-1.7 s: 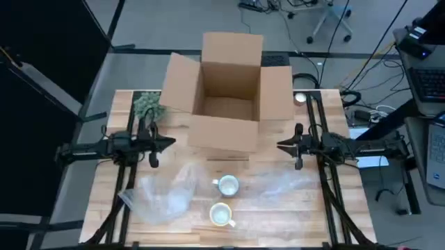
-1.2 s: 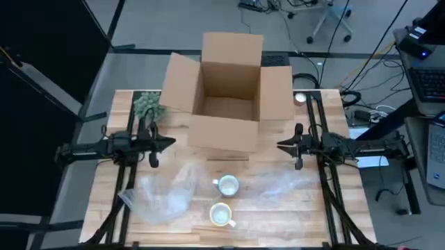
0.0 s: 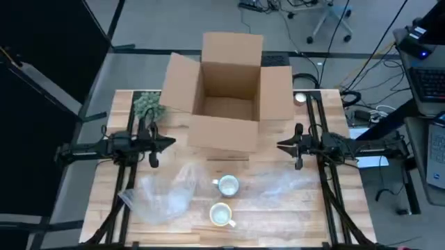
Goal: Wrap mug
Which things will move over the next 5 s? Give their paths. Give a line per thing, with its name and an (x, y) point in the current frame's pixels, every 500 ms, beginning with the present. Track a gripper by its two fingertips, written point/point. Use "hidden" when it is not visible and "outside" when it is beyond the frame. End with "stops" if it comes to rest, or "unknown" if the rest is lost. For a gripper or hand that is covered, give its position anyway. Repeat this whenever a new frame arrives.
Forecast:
left gripper: (176, 140)/(176, 141) (176, 140)/(176, 141) (171, 137)/(171, 139) (171, 155)/(171, 157) (162, 192)/(159, 196) (166, 204)/(159, 210) (182, 206)/(174, 214) (209, 205)/(201, 215) (222, 212)/(212, 220) (220, 213)/(210, 220) (219, 213)/(209, 219)

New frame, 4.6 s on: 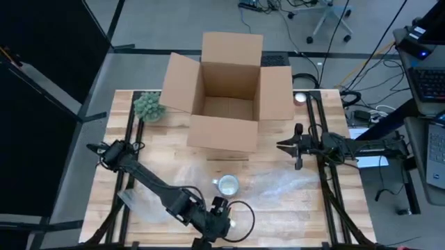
yellow-rimmed mug: (221, 215) (221, 215) (221, 215) (221, 215) hidden hidden hidden (171, 186) (167, 192) stops
large bubble wrap sheet: (168, 194) (168, 194) (168, 194) (168, 194) (168, 194) (168, 193) (166, 182) stops
left gripper: (220, 213)/(209, 219) (219, 213)/(209, 219) (217, 213)/(209, 218) (215, 213)/(212, 216) (208, 211)/(204, 214) (176, 220)/(173, 223) (164, 204)/(160, 207) (166, 191)/(162, 193) (163, 194)/(160, 197) stops
right gripper: (277, 143)/(277, 147) (277, 143)/(277, 147) (277, 143)/(277, 147) (277, 143)/(277, 147) (277, 143)/(277, 147) (277, 143)/(277, 147) (277, 143)/(277, 147) (276, 142)/(276, 145) (273, 150)/(273, 152) (246, 175)/(247, 177) (227, 192)/(227, 194)

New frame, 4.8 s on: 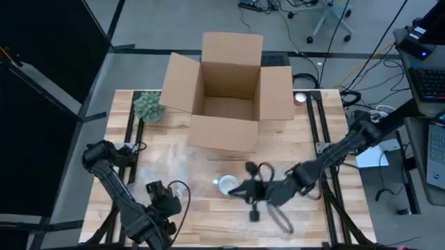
yellow-rimmed mug: (166, 194) (166, 194) (166, 195) (167, 195) (169, 197) (170, 200) (169, 202) (168, 200) (168, 198) (172, 187) (165, 194)
blue-rimmed mug: (227, 185) (228, 183) (228, 181) (231, 171) (235, 160) stops
large bubble wrap sheet: (166, 178) (166, 178) (166, 178) (166, 178) (166, 178) (166, 178) (167, 179) (173, 185) (180, 190) (185, 191) (186, 192)
right gripper: (227, 192)/(228, 194) (226, 192)/(226, 194) (226, 192)/(225, 194) (231, 183)/(229, 185) (226, 185)/(224, 187) (210, 198)/(208, 203) (208, 191)/(203, 199) (213, 200)/(209, 206) (218, 210)/(216, 213) (222, 214)/(221, 216) (228, 214)/(226, 216)

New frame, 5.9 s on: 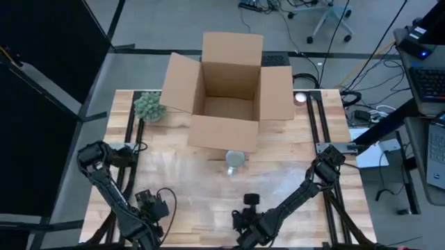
yellow-rimmed mug: (152, 205) hidden (177, 204) hidden hidden hidden hidden hidden (197, 194) stops
large bubble wrap sheet: (189, 195) (195, 198) (191, 197) (191, 197) (192, 197) (193, 197) (195, 196) (196, 197) stops
crumpled bubble wrap sheet: (284, 183) (289, 178) stops
left gripper: (147, 206)/(144, 208) (143, 211)/(139, 214) (172, 204)/(168, 207) (193, 194)/(189, 197) (191, 192)/(187, 195) (193, 192)/(186, 197) (195, 192)/(186, 199) (189, 191)/(178, 197) (182, 190)/(171, 196) (172, 193)/(161, 199) (162, 196)/(152, 201)
right gripper: (237, 214)/(236, 216) (248, 216)/(248, 218) (242, 218)/(241, 220) (245, 215)/(245, 217) (247, 215)/(246, 217) (250, 213)/(249, 215) (252, 210)/(251, 212) (260, 216)/(259, 218) (266, 220)/(265, 222) (265, 222)/(263, 224) (263, 223)/(262, 225)

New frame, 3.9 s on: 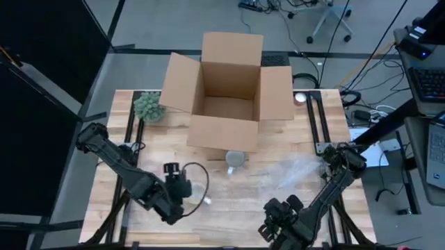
large bubble wrap sheet: (197, 197) (197, 198) (197, 198) (196, 198) (194, 198) (190, 197) (184, 195) stops
left gripper: (184, 190)/(172, 195) (174, 192)/(163, 198) (164, 195)/(154, 201) (160, 197)/(152, 202) (159, 199)/(155, 202) (161, 201)/(158, 203) (164, 204)/(162, 206) (169, 203)/(168, 205) (176, 199)/(174, 202) (182, 196)/(180, 199) (186, 195)/(183, 197)
right gripper: (266, 220)/(265, 222) (265, 221)/(263, 223) (263, 222)/(262, 225) (258, 222)/(257, 224) (250, 220)/(249, 222) (234, 213)/(233, 215) (207, 196)/(207, 198) (197, 188)/(197, 190) stops

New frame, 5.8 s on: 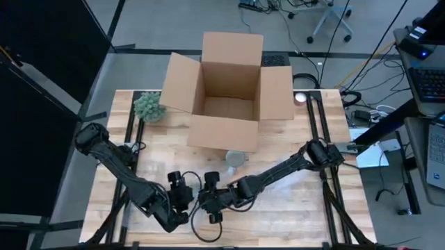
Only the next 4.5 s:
left gripper: (187, 196)/(185, 198) (188, 192)/(186, 195) (190, 188)/(186, 191) (191, 185)/(187, 190) (192, 186)/(185, 193) (190, 188)/(185, 197) (193, 194)/(189, 205) (196, 195)/(192, 203) (199, 195)/(195, 201) (201, 196)/(197, 200)
right gripper: (197, 195)/(197, 197) (198, 195)/(198, 197) (199, 195)/(199, 197) (199, 194)/(199, 197) (199, 194)/(199, 196) (199, 192)/(199, 194) (199, 192)/(199, 195) (202, 190)/(202, 196) (205, 189)/(206, 196) (207, 187)/(209, 197)

